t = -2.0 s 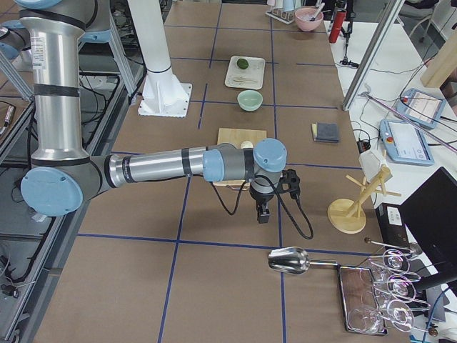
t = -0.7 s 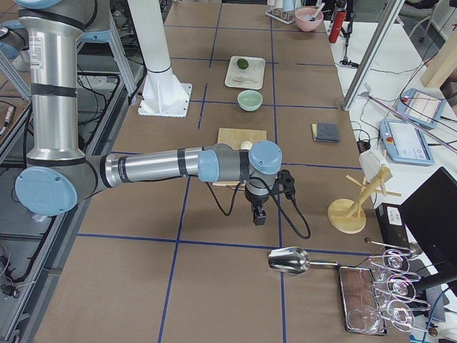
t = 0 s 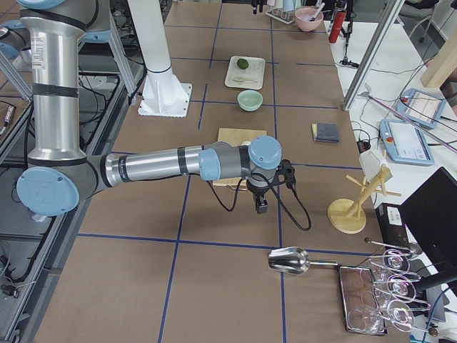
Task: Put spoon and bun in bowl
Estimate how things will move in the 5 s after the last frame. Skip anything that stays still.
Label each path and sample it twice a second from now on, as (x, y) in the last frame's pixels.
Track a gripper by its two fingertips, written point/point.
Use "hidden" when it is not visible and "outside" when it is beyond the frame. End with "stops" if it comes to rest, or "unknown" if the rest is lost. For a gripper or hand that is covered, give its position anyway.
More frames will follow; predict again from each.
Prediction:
white spoon: (246, 80) (246, 80) (246, 80) (246, 80) (246, 80) (246, 80) (246, 80) (247, 79) (250, 89) (254, 99) hidden
robot's left gripper: (259, 15)/(253, 17) (258, 43)/(254, 46) (250, 66)/(248, 71) (249, 73)/(247, 81) (249, 76)/(247, 84) (248, 80)/(247, 83) (248, 81)/(248, 83) (249, 80)/(248, 81) (254, 90)/(254, 92) (256, 97)/(255, 100) (258, 87)/(255, 93)
robot's right gripper: (253, 185)/(258, 208) (250, 185)/(256, 208) (250, 184)/(256, 207) (249, 184)/(255, 207) (250, 183)/(256, 205) (250, 183)/(256, 205) (250, 182)/(256, 205) (250, 182)/(256, 205) (249, 178)/(255, 201) (249, 171)/(253, 194) (250, 154)/(253, 175)

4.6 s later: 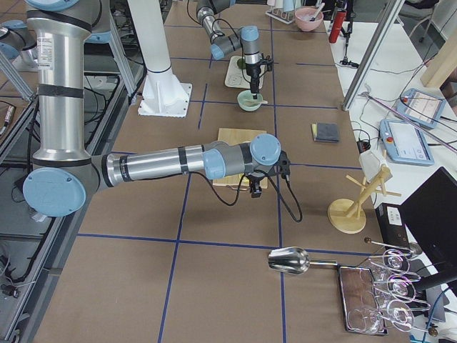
round white bun: hidden hidden (246, 146) (246, 146) (246, 146) (246, 146) (248, 141) (252, 121) (256, 105) (260, 95) hidden
robot's left gripper: (256, 97)/(255, 100) (259, 82)/(256, 87) (265, 63)/(260, 69) (265, 60)/(260, 67) (265, 60)/(260, 67) (265, 60)/(260, 67) (265, 60)/(260, 67) (264, 57)/(259, 63) (264, 50)/(258, 56) stops
robot's right gripper: (249, 169)/(252, 192) (252, 147)/(254, 167) (253, 132)/(253, 148) (248, 136)/(249, 149) (247, 137)/(247, 149) (246, 140)/(247, 151) (246, 144)/(246, 146) (249, 125)/(249, 127) (256, 96)/(256, 97) (259, 93)/(259, 95) (255, 90)/(252, 99)

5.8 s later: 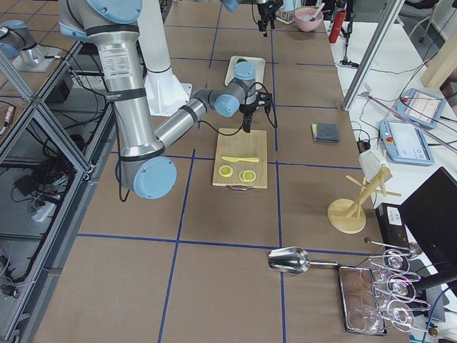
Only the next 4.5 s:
robot's left gripper: (271, 32)/(264, 39) (272, 10)/(264, 16) (263, 1)/(256, 7) (258, 1)/(253, 7) (257, 1)/(252, 6) outside/(254, 3) stops
robot's right gripper: (250, 117)/(248, 132) (249, 157)/(251, 176) (243, 198)/(247, 220) (245, 204)/(247, 228) (246, 204)/(248, 228) (245, 205)/(246, 229) (246, 204)/(246, 228) (251, 200)/(251, 223) (254, 196)/(254, 219) (251, 201)/(253, 223)

